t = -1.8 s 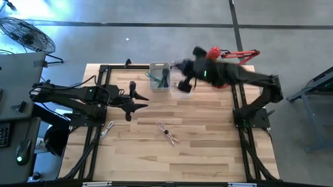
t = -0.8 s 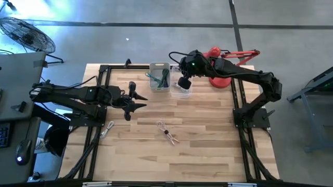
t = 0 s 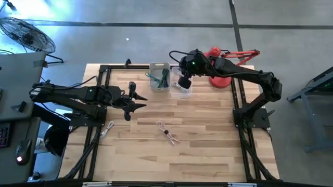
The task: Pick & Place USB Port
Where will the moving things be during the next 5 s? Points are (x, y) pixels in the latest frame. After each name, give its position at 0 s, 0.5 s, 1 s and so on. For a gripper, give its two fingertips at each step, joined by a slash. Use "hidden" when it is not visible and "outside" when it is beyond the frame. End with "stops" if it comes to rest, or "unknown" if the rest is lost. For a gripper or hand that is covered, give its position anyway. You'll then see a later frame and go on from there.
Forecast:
white USB cable with silver plugs: (179, 79) (180, 87) hidden hidden hidden hidden hidden (181, 88) stops
white bundled USB cable: (107, 130) (107, 130) (107, 130) (107, 130) (107, 130) (107, 130) (106, 130) (105, 130) hidden hidden (138, 114)
robot's left gripper: (147, 100)/(146, 105) (147, 100)/(146, 105) (134, 104)/(133, 108) (113, 110)/(114, 114) (107, 115)/(109, 119) (109, 122)/(111, 125) (109, 124)/(111, 128) (106, 126)/(106, 129) (110, 123)/(110, 124) (126, 115)/(126, 116) (142, 110)/(142, 111)
robot's right gripper: (179, 70)/(179, 69) (178, 72)/(179, 68) (171, 92)/(171, 88) (170, 102)/(169, 97) (171, 109)/(170, 104) (171, 109)/(170, 104) (171, 112)/(170, 107) (172, 118)/(170, 113) (174, 122)/(172, 117) (184, 130)/(181, 126) (182, 121)/(182, 116)

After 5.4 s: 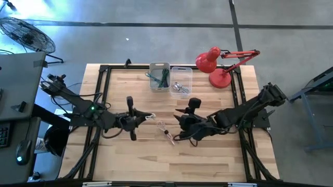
white bundled USB cable: (149, 117) (152, 119) (153, 119) (153, 120) (156, 121) (157, 122) (155, 123) (155, 124) (155, 122) (156, 119) (156, 116)
robot's left gripper: (152, 115)/(152, 116) (153, 117)/(153, 118) (154, 118)/(154, 118) (154, 118)/(154, 119) (154, 118)/(154, 119) (154, 118)/(154, 119) (153, 119)/(153, 119) (153, 119)/(153, 120) (153, 119)/(153, 119) (154, 120)/(153, 124) (151, 126)/(150, 132)
robot's right gripper: (175, 115)/(176, 110) (167, 123)/(168, 118) (163, 129)/(164, 123) (158, 128)/(160, 124) (158, 124)/(159, 120) (154, 123)/(155, 118) (151, 127)/(152, 122) (151, 128)/(152, 123) (151, 124)/(151, 124) (155, 121)/(155, 121) (161, 114)/(161, 114)

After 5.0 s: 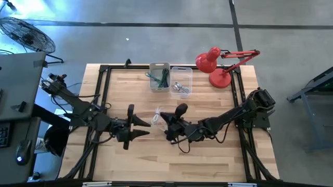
white bundled USB cable: (156, 116) (168, 116) (175, 115) (175, 103) (176, 93) (176, 88) (177, 86) (178, 87) stops
robot's left gripper: (151, 126)/(150, 132) (138, 124)/(138, 130) (135, 125)/(136, 131) stops
robot's right gripper: (161, 114)/(161, 114) (177, 111)/(177, 111) (179, 114)/(179, 114) (181, 101)/(181, 101) (180, 92)/(180, 92) (181, 89)/(181, 89) (182, 87)/(182, 87) (182, 87)/(182, 87) (181, 88)/(183, 86) (174, 89)/(176, 85) (173, 119)/(173, 114)

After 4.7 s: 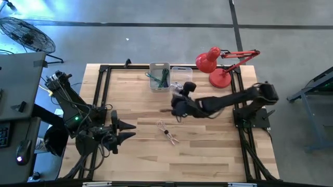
robot's left gripper: (136, 128)/(136, 133) (136, 128)/(135, 134) (136, 128)/(135, 134) (135, 128)/(135, 134) (135, 128)/(135, 134) (135, 128)/(135, 134) (135, 128)/(134, 134) (135, 128)/(134, 134) (135, 127)/(134, 133) (134, 120)/(135, 126) (135, 118)/(138, 124)
robot's right gripper: (173, 93)/(175, 89) (176, 127)/(176, 121) (175, 137)/(174, 130) (172, 136)/(172, 128) (171, 136)/(172, 129) (170, 137)/(170, 130) (171, 140)/(171, 133) (171, 136)/(171, 135) (172, 132)/(172, 132) (172, 129)/(172, 129) (168, 126)/(168, 126)

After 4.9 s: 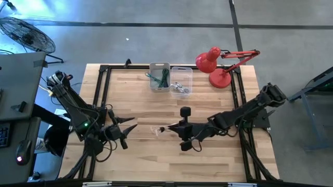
pale pink USB cable with black tie: (162, 129) (159, 128) (159, 129) (159, 130) (159, 131) (159, 131) (158, 130) (158, 127) (156, 119) (148, 96) (153, 89)
robot's left gripper: (135, 118)/(137, 124) (150, 123)/(151, 128) (158, 126)/(158, 130) (157, 129)/(157, 132) (158, 126)/(157, 134) (158, 126)/(157, 136) (163, 124)/(162, 134) (164, 128)/(164, 129) (161, 120)/(161, 121) (153, 90)/(153, 91) (153, 79)/(153, 80)
robot's right gripper: (169, 127)/(169, 127) (165, 124)/(165, 124) (165, 126)/(165, 126) (166, 127)/(166, 127) (166, 129)/(166, 129) (165, 129)/(165, 129) (164, 127)/(164, 127) (165, 127)/(165, 127) (166, 126)/(166, 122) (169, 124)/(170, 117) (169, 124)/(170, 117)

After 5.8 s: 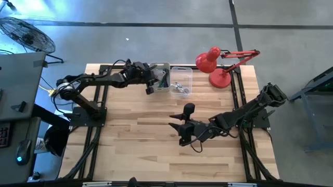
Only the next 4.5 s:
pale pink USB cable with black tie: (161, 77) (161, 82) stops
robot's left gripper: (158, 77)/(159, 80) (158, 75)/(159, 79) (162, 75)/(163, 80) (165, 84)/(164, 88) (169, 99)/(167, 103) (163, 120)/(163, 120) (151, 116)/(151, 116) (148, 116)/(148, 116) (145, 116)/(145, 116) (140, 113)/(140, 113)
robot's right gripper: (169, 123)/(170, 117) (196, 103)/(198, 97) (223, 90)/(223, 90) (215, 103)/(215, 103) (207, 111)/(207, 111) (205, 112)/(205, 112) (204, 107)/(204, 107) (204, 104)/(204, 104) stops

